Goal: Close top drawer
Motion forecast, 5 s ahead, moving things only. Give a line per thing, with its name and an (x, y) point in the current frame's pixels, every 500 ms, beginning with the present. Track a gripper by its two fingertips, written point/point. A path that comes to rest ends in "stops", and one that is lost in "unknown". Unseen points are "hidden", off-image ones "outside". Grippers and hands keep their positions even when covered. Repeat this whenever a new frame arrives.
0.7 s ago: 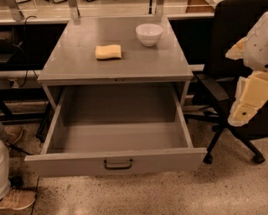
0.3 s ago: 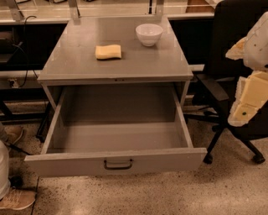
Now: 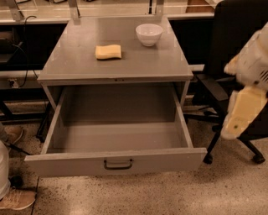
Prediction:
grey drawer with black handle: (118, 129) (118, 129) (118, 129) (118, 129) (118, 129) (118, 129) (118, 129) (118, 127) (118, 125) (118, 116) (118, 110)
robot gripper with yellow fingers: (227, 136)/(225, 70) (205, 175)/(214, 118) (197, 189)/(211, 136) (195, 193)/(209, 145) (191, 201)/(204, 165) (180, 191)/(189, 167) (168, 181)/(175, 170) (164, 173)/(169, 165) (159, 165)/(163, 160) (156, 156)/(160, 152) (155, 149)/(159, 145)

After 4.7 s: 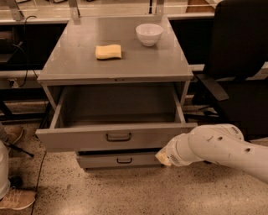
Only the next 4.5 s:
grey drawer with black handle: (118, 113) (118, 108) (118, 103) (118, 100) (118, 99) (118, 97) (118, 96) stops
robot gripper with yellow fingers: (157, 157)/(161, 152) (154, 146)/(158, 142) (152, 135)/(155, 131) (151, 125)/(155, 122) (153, 116)/(157, 113) (153, 113)/(158, 110) stops

